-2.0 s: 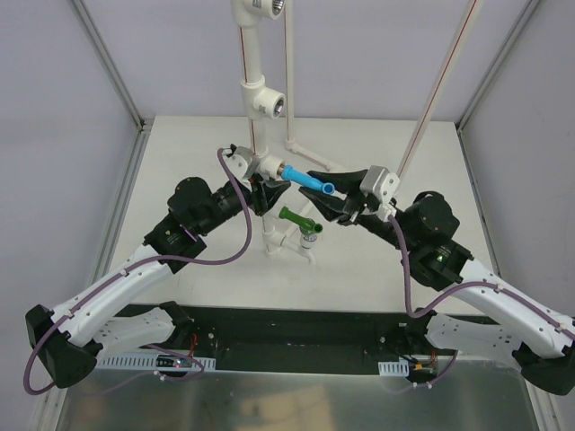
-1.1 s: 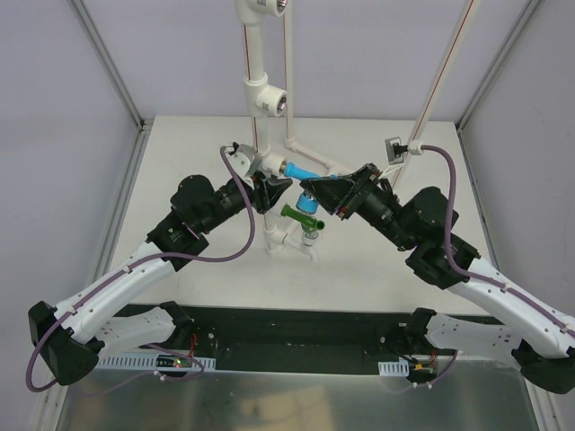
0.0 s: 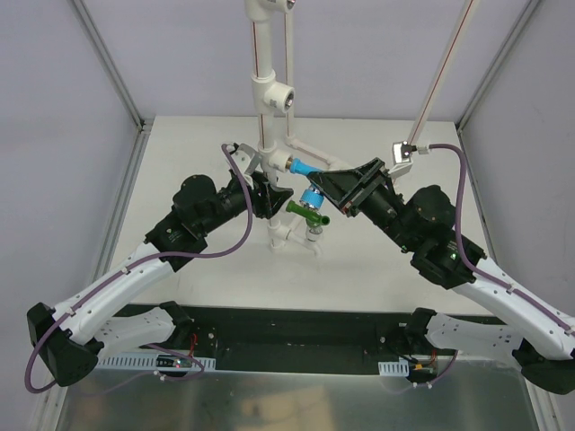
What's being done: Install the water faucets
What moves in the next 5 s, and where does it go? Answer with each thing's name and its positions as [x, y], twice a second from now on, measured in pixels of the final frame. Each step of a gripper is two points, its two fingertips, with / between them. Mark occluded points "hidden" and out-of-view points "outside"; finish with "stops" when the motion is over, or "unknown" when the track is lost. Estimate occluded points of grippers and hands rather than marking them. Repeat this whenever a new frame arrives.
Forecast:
blue faucet: [314, 181] [314, 181] [314, 181] [314, 181] [313, 182] [312, 182] [311, 183] [309, 183] [304, 182] [301, 181] [299, 180]
robot's left gripper: [278, 179]/[290, 188] [280, 176]/[290, 184] [281, 171]/[286, 176] [281, 171]/[286, 176] [279, 173]/[284, 177] [279, 173]/[284, 178] [279, 174]/[284, 178] [278, 174]/[283, 179] [276, 173]/[281, 178] stops
robot's right gripper: [312, 172]/[314, 176] [312, 172]/[314, 176] [312, 172]/[314, 176] [325, 170]/[329, 176] [357, 184]/[370, 180] [342, 212]/[358, 187] [325, 203]/[335, 179] [316, 198]/[324, 176] [310, 194]/[315, 174] [308, 188]/[312, 173] [306, 187]/[313, 171]

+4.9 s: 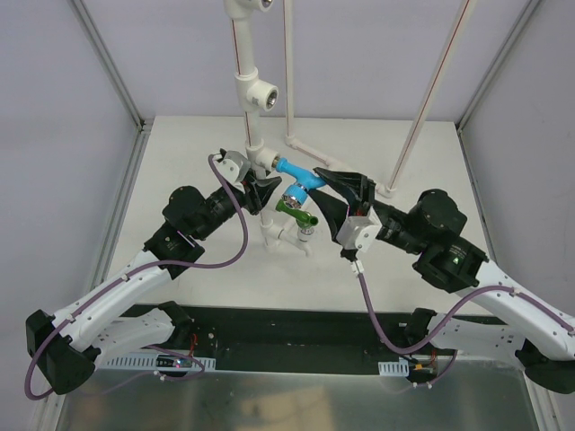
blue faucet: [299, 181] [299, 180] [299, 180] [299, 179] [298, 178] [300, 175] [303, 169] [304, 168] [308, 169] stops
robot's right gripper: [306, 187]/[313, 171] [305, 191]/[315, 170] [299, 190]/[308, 167] [294, 186]/[301, 167] [293, 185]/[301, 167] [291, 182]/[301, 167] [289, 178]/[296, 173] [292, 171]/[294, 175] [300, 168]/[300, 175] [328, 162]/[328, 173] [350, 168]/[365, 165]

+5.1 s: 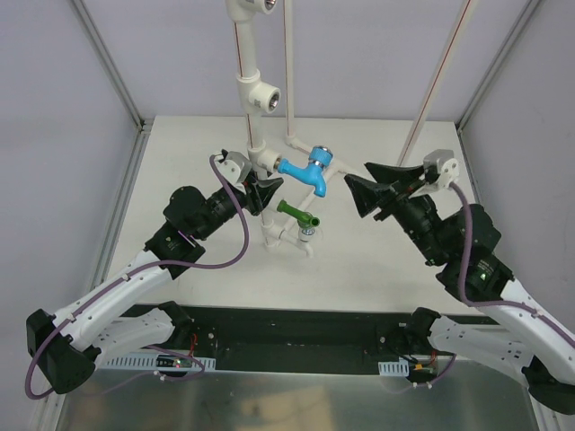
robot's right gripper: [347, 174]/[367, 163] [349, 144]/[369, 135] [336, 132]/[336, 132] [323, 139]/[324, 138] [323, 144]/[324, 144] [319, 160]/[319, 160] [324, 166]/[335, 162] [324, 204]/[342, 183] [307, 196]/[324, 168] [296, 188]/[311, 161] [296, 180]/[304, 168]

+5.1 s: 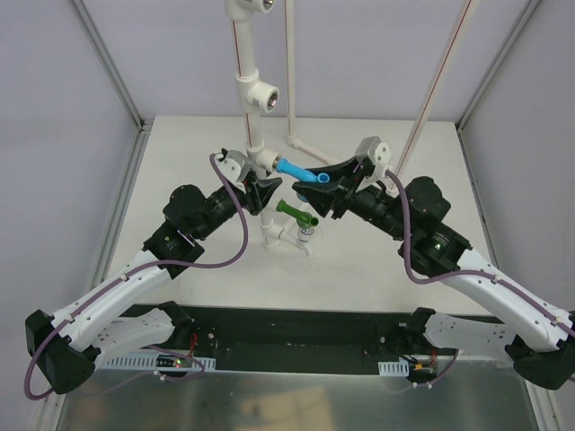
robot's right gripper: [296, 181]/[304, 170] [295, 177]/[299, 177] [301, 172]/[302, 178] [356, 153]/[356, 159] [347, 188]/[371, 164] [328, 194]/[343, 166] [305, 200]/[311, 174] [296, 197]/[299, 177] [293, 196]/[298, 178] [293, 191]/[301, 172] [295, 179]/[304, 166]

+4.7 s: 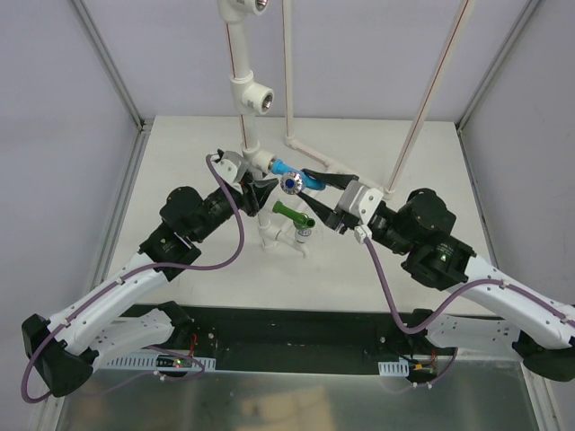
blue faucet: [295, 178] [299, 170] [300, 168] [301, 168] [304, 170] [306, 171] stops
robot's right gripper: [294, 186]/[303, 170] [296, 176]/[305, 167] [297, 171]/[304, 168] [297, 168]/[299, 171] [308, 170]/[307, 176] [337, 166]/[336, 176] [332, 192]/[354, 171] [315, 198]/[326, 175] [311, 187]/[320, 166] [308, 170]/[313, 154] [307, 174]/[312, 157]

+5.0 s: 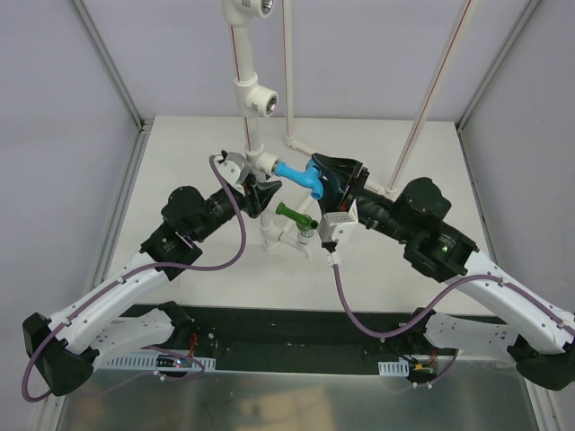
robot's right gripper: [307, 174]/[312, 157] [305, 183]/[313, 165] [300, 190]/[310, 173] [295, 190]/[305, 182] [297, 186]/[304, 186] [300, 181]/[303, 189] [336, 157]/[337, 170] [351, 162]/[369, 158] [345, 192]/[363, 168] [328, 197]/[337, 177] [317, 190]/[324, 172]

